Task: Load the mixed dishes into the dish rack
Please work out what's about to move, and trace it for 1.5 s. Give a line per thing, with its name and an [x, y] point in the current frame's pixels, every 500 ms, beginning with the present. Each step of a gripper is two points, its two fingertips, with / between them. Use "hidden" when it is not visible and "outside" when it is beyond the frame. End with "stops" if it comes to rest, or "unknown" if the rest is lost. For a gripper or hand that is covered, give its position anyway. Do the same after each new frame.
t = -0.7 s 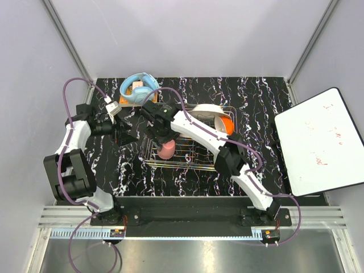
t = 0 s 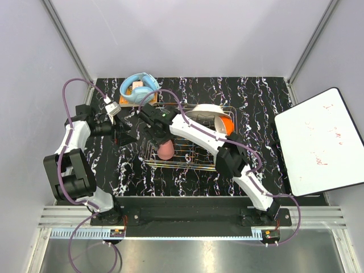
robot's left gripper: [131, 129]/[137, 139] [131, 130]/[137, 140] [122, 126]/[132, 131] [120, 136]/[131, 139]
robot's right gripper: [158, 149]/[170, 139] [157, 146]/[172, 134] [180, 124]/[201, 113] [203, 132]/[225, 124]

